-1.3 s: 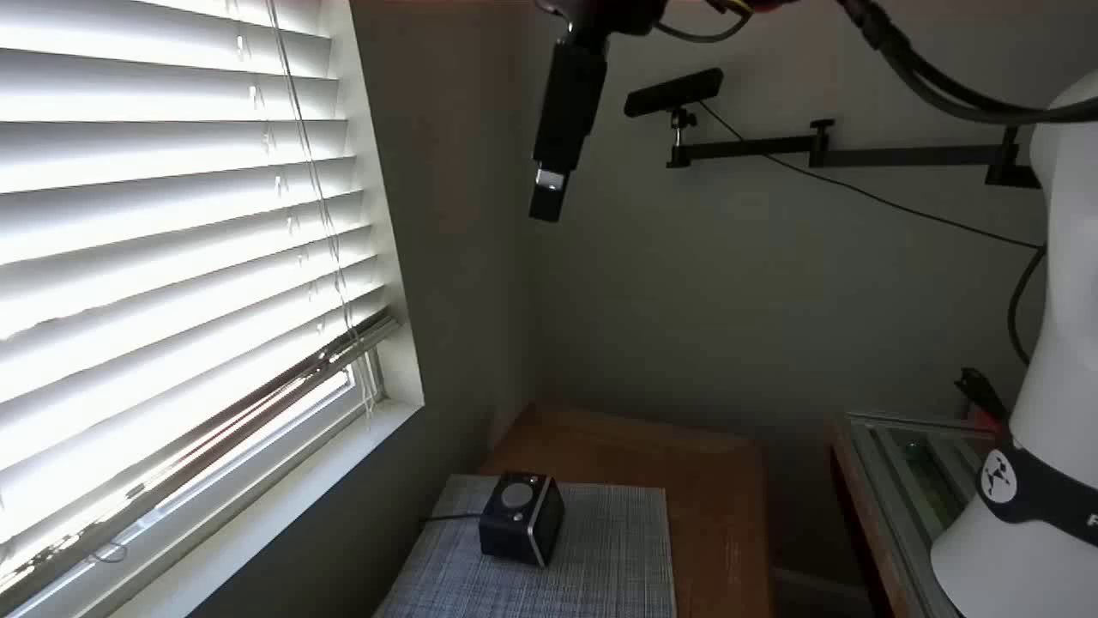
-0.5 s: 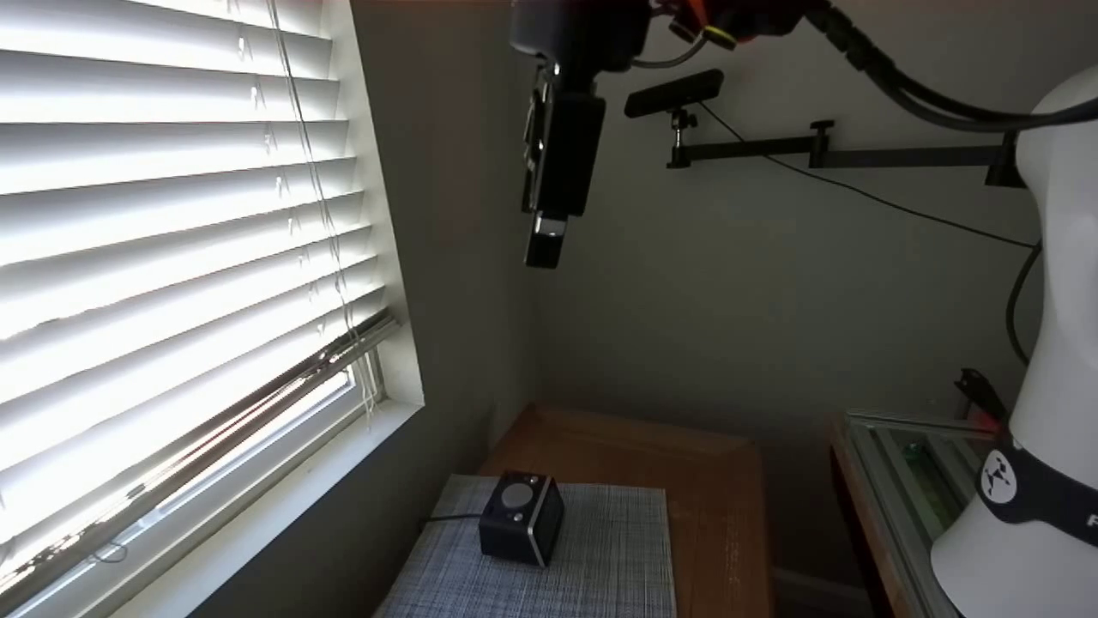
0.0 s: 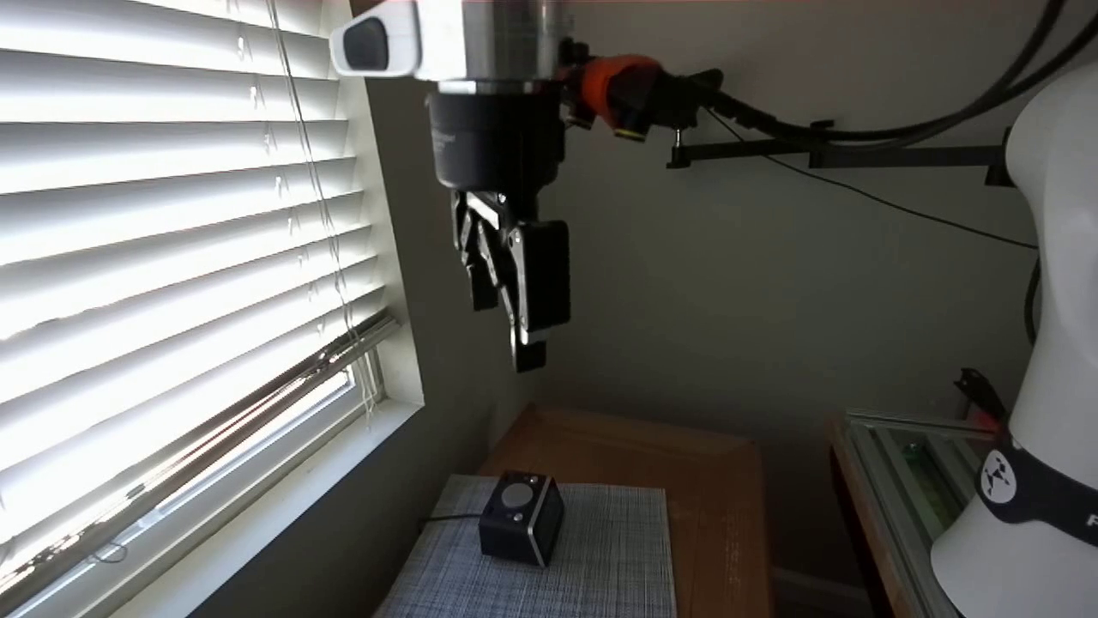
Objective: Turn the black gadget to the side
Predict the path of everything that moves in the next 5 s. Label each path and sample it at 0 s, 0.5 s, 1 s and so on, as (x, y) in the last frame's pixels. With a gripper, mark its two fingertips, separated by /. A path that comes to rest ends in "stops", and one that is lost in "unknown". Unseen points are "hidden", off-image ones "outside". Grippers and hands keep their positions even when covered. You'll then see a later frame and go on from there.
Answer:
gripper: (486, 305)/(526, 360) (463, 375)/(523, 414) (466, 428)/(537, 451) (463, 432)/(533, 454) (492, 444)/(554, 473) (501, 453)/(563, 481) (487, 483)/(552, 505) (477, 497)/(543, 519) (484, 503)/(549, 523) (478, 505)/(544, 520) (475, 510)/(540, 522)

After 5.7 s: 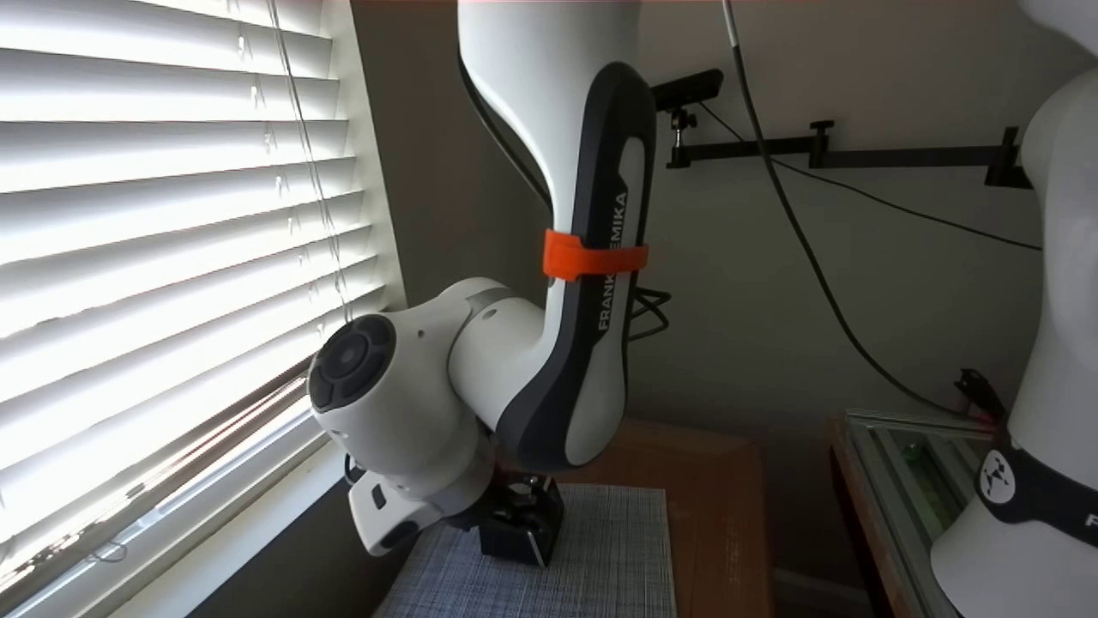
gripper: (470, 522)/(536, 530) (471, 527)/(535, 533) (472, 527)/(537, 531) (475, 526)/(539, 530) (481, 528)/(535, 531) (480, 527)/(535, 530) (481, 515)/(534, 519) (474, 508)/(526, 515) (471, 501)/(522, 510) (473, 500)/(526, 509) (480, 504)/(532, 513)

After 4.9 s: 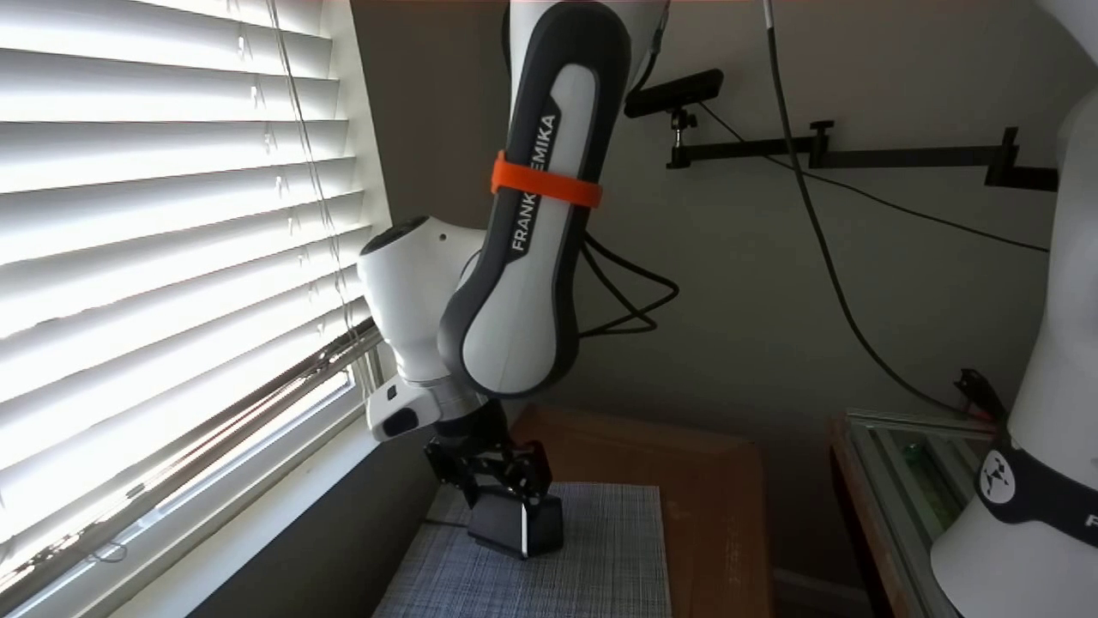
black box-shaped gadget: (516, 522) (510, 536) (494, 561) (486, 572) (489, 568) (495, 562) stops
gripper: (480, 502)/(532, 511) (474, 512)/(528, 520) (458, 538)/(518, 544) (451, 546)/(513, 551) (455, 540)/(515, 546) (469, 520)/(526, 526) (476, 515)/(532, 522) (483, 532)/(550, 538) (477, 528)/(544, 534) (468, 502)/(531, 515) (469, 469)/(522, 494)

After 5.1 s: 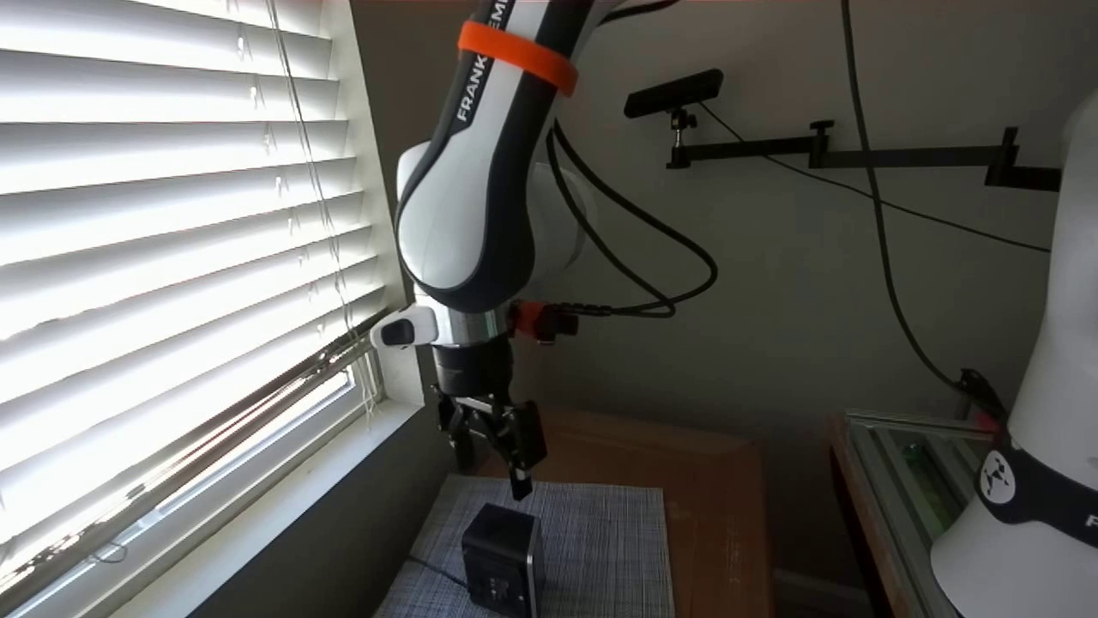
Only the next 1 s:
gripper: (471, 466)/(522, 492) (468, 450)/(506, 482) (452, 437)/(481, 475)

